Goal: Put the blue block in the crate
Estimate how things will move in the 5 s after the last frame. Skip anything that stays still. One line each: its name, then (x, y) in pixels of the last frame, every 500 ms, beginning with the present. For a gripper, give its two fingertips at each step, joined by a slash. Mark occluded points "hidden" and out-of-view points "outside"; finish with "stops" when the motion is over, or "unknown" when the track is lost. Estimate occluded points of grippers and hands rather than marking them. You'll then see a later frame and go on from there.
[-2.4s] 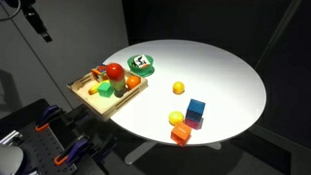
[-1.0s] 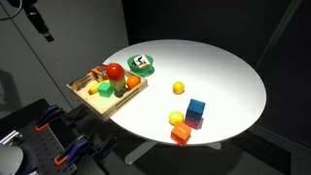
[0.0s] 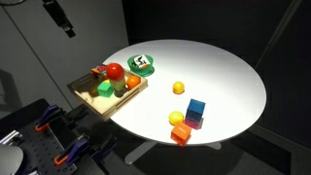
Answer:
gripper: (73, 37)/(71, 30) (77, 41)/(75, 33) (87, 48)/(85, 40) (103, 49)/(98, 40) (106, 51)/(101, 41) (106, 51)/(101, 42) (112, 54)/(108, 43) (118, 56)/(116, 44) (134, 64)/(132, 50) (149, 75)/(146, 61) (166, 87)/(162, 71)

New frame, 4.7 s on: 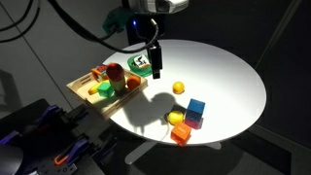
gripper: (156, 79)/(152, 64) (168, 91)/(165, 75) (168, 93)/(165, 77) (169, 96)/(167, 80) (178, 101)/(178, 83) (185, 107)/(188, 90) (192, 110)/(196, 94) (195, 113)/(198, 97) (196, 114)/(199, 99) (195, 115)/(198, 100) (194, 116)/(198, 101)

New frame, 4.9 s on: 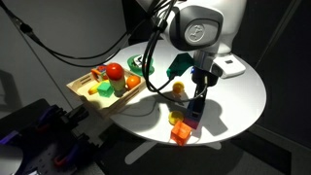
blue block: (195, 110) (195, 110) (194, 106) (192, 101) (185, 94) (176, 90) (170, 90) (168, 90) (166, 85) (163, 75) (152, 64)
gripper: (194, 116)/(198, 101) (195, 115)/(197, 105) (194, 112)/(195, 103) (195, 105)/(193, 96) (188, 95)/(184, 87) (179, 90)/(173, 84) (172, 91)/(167, 84) (172, 91)/(166, 85) (170, 89)/(165, 84) (166, 77)/(161, 72) (158, 62)/(151, 59)

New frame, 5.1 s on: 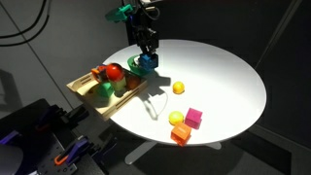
blue block: (149, 61) (134, 57) (123, 55) (111, 53) (104, 53) (98, 56) (100, 76) stops
gripper: (154, 60)/(147, 58) (138, 54)/(131, 53) (127, 51)/(119, 51) (116, 50)/(108, 51) (107, 48)/(99, 49) (103, 52)/(95, 52) (104, 54)/(91, 54) (109, 52)/(95, 51) (110, 46)/(97, 45) (104, 41)/(92, 40) (101, 33)/(88, 31)

